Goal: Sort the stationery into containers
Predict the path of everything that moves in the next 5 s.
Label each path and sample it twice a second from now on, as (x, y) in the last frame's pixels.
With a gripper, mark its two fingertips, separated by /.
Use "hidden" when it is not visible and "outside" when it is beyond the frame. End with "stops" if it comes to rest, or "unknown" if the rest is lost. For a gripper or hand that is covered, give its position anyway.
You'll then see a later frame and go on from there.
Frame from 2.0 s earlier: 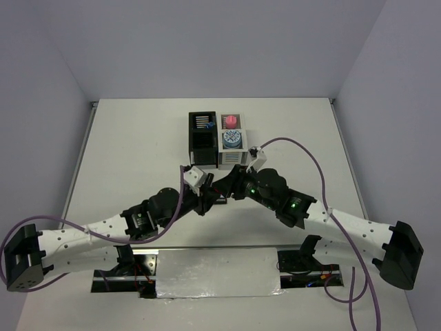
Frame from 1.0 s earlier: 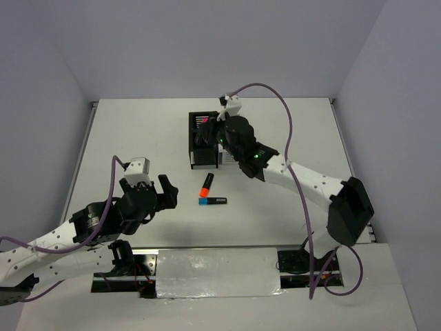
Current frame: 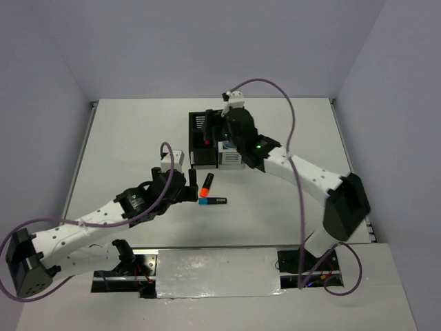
orange-capped black highlighter: (207, 185) (207, 185) hidden hidden hidden hidden (214, 183) (209, 163) (201, 125) hidden hidden
robot's left gripper: (173, 185)/(198, 186) (195, 185)/(214, 189) (197, 188)/(212, 191) (200, 188)/(208, 189) (201, 182)/(209, 183) (209, 185)/(216, 189) (208, 187)/(216, 190) (190, 181)/(213, 188) (157, 183)/(181, 186) (159, 190)/(182, 196) (177, 199)/(199, 206)
robot's right gripper: (203, 125)/(223, 122) (243, 148)/(262, 144) (253, 164)/(271, 159) (252, 165)/(270, 161) (248, 169)/(266, 164) (227, 175)/(243, 175) (212, 172)/(220, 172) (206, 153)/(209, 153) (197, 111)/(200, 111) (195, 123)/(207, 120) (204, 117)/(223, 113)

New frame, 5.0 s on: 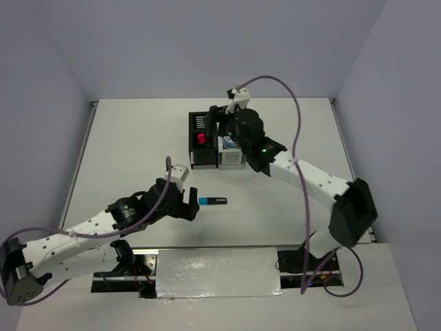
blue-capped black highlighter: (213, 201) (213, 200) (215, 199) (243, 193) (249, 193) (251, 192) (251, 192) hidden hidden hidden (235, 196)
robot's left gripper: (177, 199)/(199, 206) (199, 196)/(217, 209) (206, 194)/(217, 202) (211, 202)/(211, 202) (205, 190)/(223, 200) (218, 189)/(237, 200) (241, 187)/(254, 196) (245, 193)/(252, 197) (247, 197)/(249, 199) (229, 203)/(235, 207) (232, 195)/(238, 199)
robot's right gripper: (204, 117)/(223, 113) (231, 151)/(248, 143) (248, 170)/(263, 159) (247, 167)/(264, 166) (255, 160)/(274, 170) (256, 169)/(276, 179) (282, 160)/(303, 172) (287, 161)/(308, 172) (283, 163)/(304, 172) (263, 167)/(278, 175) (233, 177)/(247, 180)

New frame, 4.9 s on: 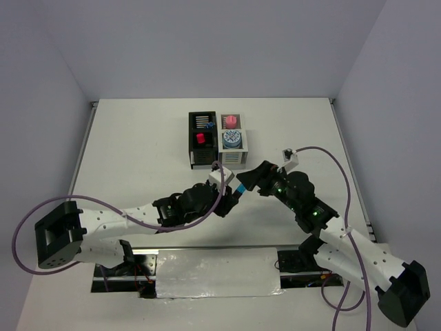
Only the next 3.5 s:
blue-capped black highlighter: (236, 196) (233, 195) (222, 165) hidden hidden (205, 147) stops
robot's left gripper: (232, 196)/(238, 200) (231, 192)/(238, 197) (189, 183)/(213, 189) (140, 187)/(167, 192) (146, 187)/(172, 195) (130, 186)/(157, 187) (101, 187)/(129, 177) (102, 185)/(129, 177)
robot's right gripper: (238, 174)/(252, 177) (232, 182)/(235, 182) (222, 154)/(226, 154) (196, 123)/(201, 122) (190, 125)/(202, 120) (200, 128)/(222, 122) (282, 151)/(307, 152) (300, 176)/(326, 178)

